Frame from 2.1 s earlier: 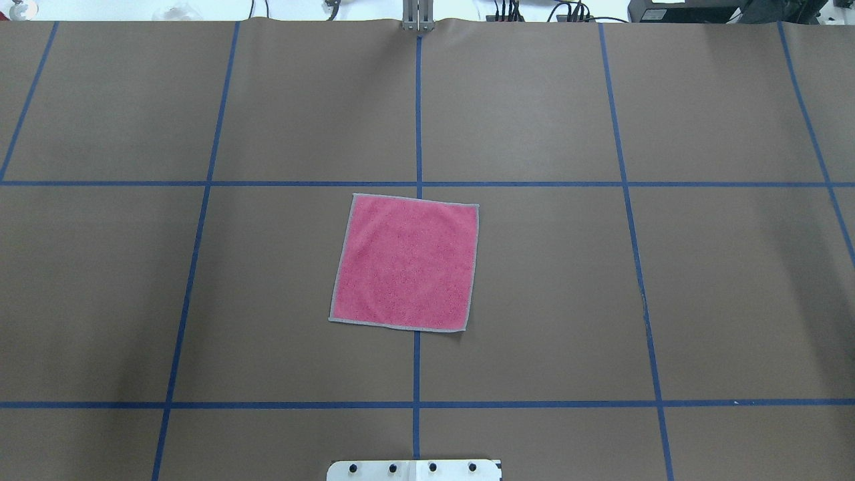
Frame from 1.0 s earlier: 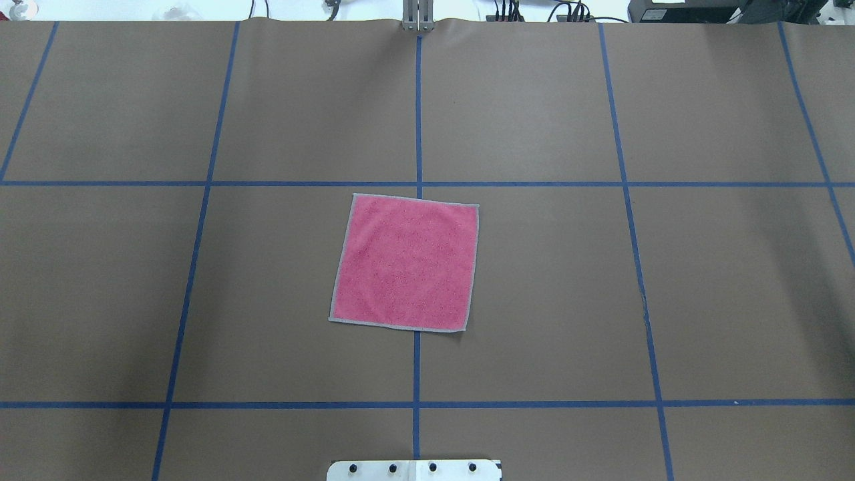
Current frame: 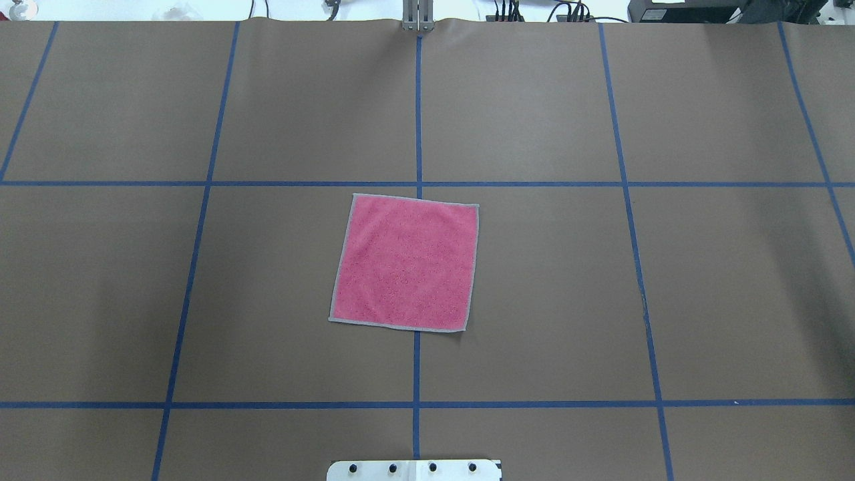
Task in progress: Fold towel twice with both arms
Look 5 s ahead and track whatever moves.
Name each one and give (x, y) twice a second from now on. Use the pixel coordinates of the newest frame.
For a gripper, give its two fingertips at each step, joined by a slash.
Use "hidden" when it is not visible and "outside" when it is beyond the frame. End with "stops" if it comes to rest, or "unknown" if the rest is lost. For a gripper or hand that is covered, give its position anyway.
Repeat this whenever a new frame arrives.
robot's left gripper: outside outside outside/(5, 122) (98, 144)/(142, 147) (191, 198)/(233, 192) (216, 221)/(259, 215) (232, 231)/(275, 224) (275, 258)/(318, 249) (286, 263)/(329, 255) stops
robot's right gripper: outside outside (846, 144)/outside (732, 149)/(775, 157) (652, 171)/(694, 191) (586, 214)/(626, 242) (492, 254)/(535, 288) (457, 279)/(492, 314) (455, 299)/(481, 326) (452, 300)/(475, 324) (450, 302)/(471, 323)

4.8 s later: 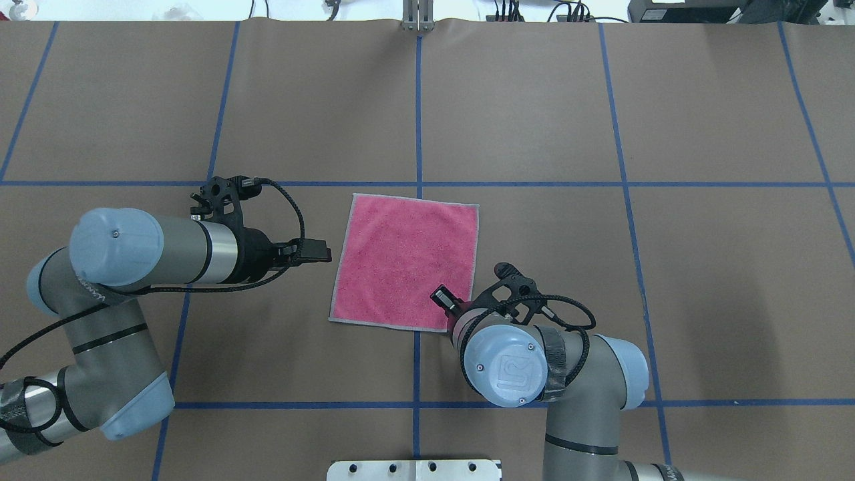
robot's left gripper: (286, 263)/(329, 255) (285, 263)/(328, 255) (284, 264)/(327, 256) (285, 264)/(328, 256) (291, 273)/(333, 265) (312, 300)/(347, 293) (322, 310)/(353, 304) (328, 312)/(354, 307) (328, 314)/(354, 309) (332, 314)/(357, 309) (338, 313)/(359, 309)
robot's right gripper: (449, 301)/(470, 322) (450, 306)/(470, 325) (449, 316)/(462, 327) (451, 317)/(461, 327) (454, 315)/(454, 315) (455, 303)/(455, 303) stops

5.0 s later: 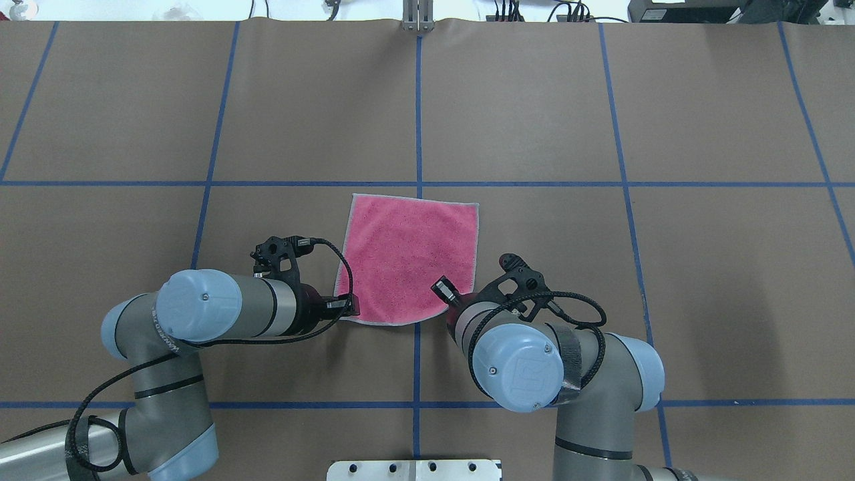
robot's left gripper: (338, 313)/(359, 309) (338, 313)/(358, 310) (343, 313)/(363, 309) (347, 312)/(367, 309) (347, 313)/(362, 311) (347, 312)/(356, 311) (349, 311)/(353, 310) (351, 309)/(352, 309) (352, 311)/(353, 310) (347, 298)/(348, 298) (345, 262)/(346, 262)
robot's right gripper: (455, 300)/(455, 300) (455, 299)/(455, 299) (456, 298)/(456, 298) (456, 298)/(456, 298) (456, 298)/(456, 298) (456, 299)/(456, 299) (457, 299)/(457, 299) (467, 299)/(467, 299) (466, 307)/(466, 307) (474, 293)/(474, 293) (493, 264)/(493, 264)

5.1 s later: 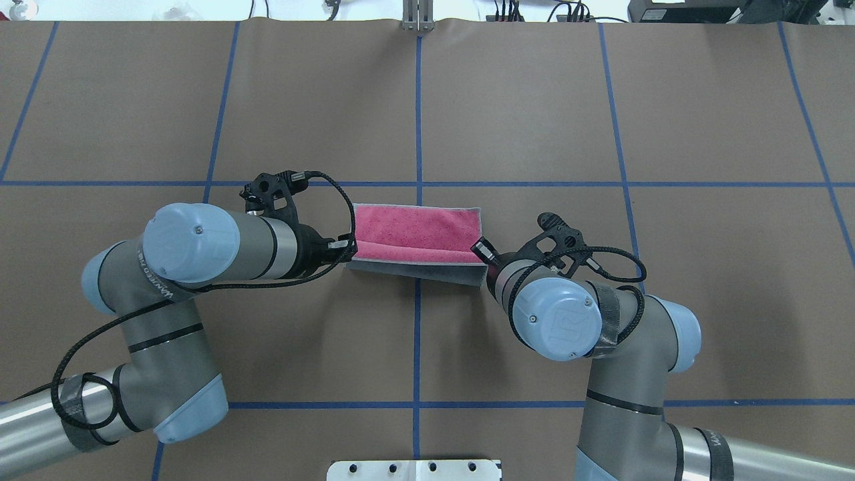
robot's left gripper: (348, 255)/(348, 255) (355, 228)/(356, 228) (352, 225)/(353, 225) (352, 225)/(352, 225) (352, 226)/(352, 226) (359, 224)/(359, 224) (358, 221)/(359, 221) (338, 216)/(368, 207) (326, 210)/(370, 198) (331, 220)/(374, 208) (333, 243)/(369, 229)
robot's right gripper: (494, 262)/(494, 262) (490, 251)/(490, 251) (490, 236)/(490, 236) (486, 229)/(486, 229) (484, 229)/(484, 229) (483, 230)/(483, 230) (480, 228)/(481, 228) (470, 205)/(480, 215) (464, 177)/(503, 207) (509, 152)/(554, 175) (551, 130)/(598, 148)

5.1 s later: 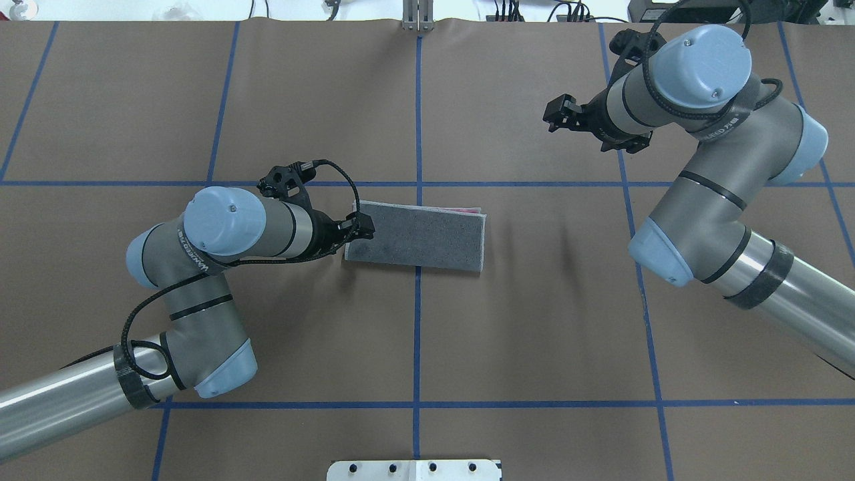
pink and grey towel: (415, 237) (417, 237) (417, 237) (417, 237) (417, 237) (411, 237) (403, 239) (394, 240) (396, 241) (407, 242) (425, 237)
robot's left gripper: (335, 247)/(371, 233) (348, 260)/(369, 251) (343, 264)/(365, 255) (344, 264)/(362, 256) (347, 263)/(361, 257) (348, 262)/(360, 257) (352, 259)/(354, 258) (330, 254)/(331, 254) (328, 251)/(329, 251) (371, 245)/(372, 244) (410, 246)/(411, 246)

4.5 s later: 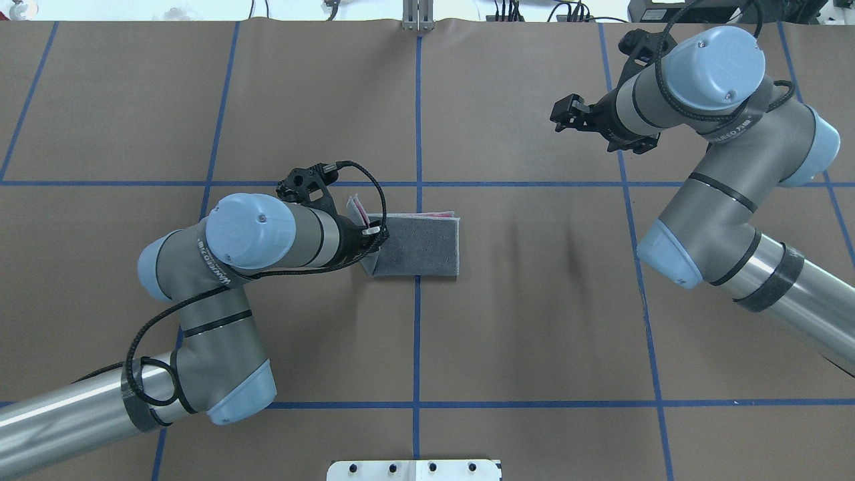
pink and grey towel: (409, 242) (426, 237) (443, 231) (449, 229) stops
robot's left gripper: (374, 245)/(375, 244) (412, 246)/(413, 246) (432, 238)/(433, 237) (441, 215)/(442, 215) (453, 210)/(454, 210) (474, 206)/(475, 205) (482, 207)/(483, 206) (479, 212)/(495, 206) (460, 205)/(509, 190) (360, 176)/(416, 177) (138, 129)/(194, 150)
robot's right gripper: (560, 128)/(608, 146) (561, 127)/(609, 146) (561, 127)/(609, 146) (561, 127)/(608, 146) (560, 127)/(607, 146) (560, 127)/(607, 146) (560, 127)/(607, 146) (560, 127)/(607, 145) (565, 125)/(613, 142) (649, 119)/(700, 127) (832, 129)/outside

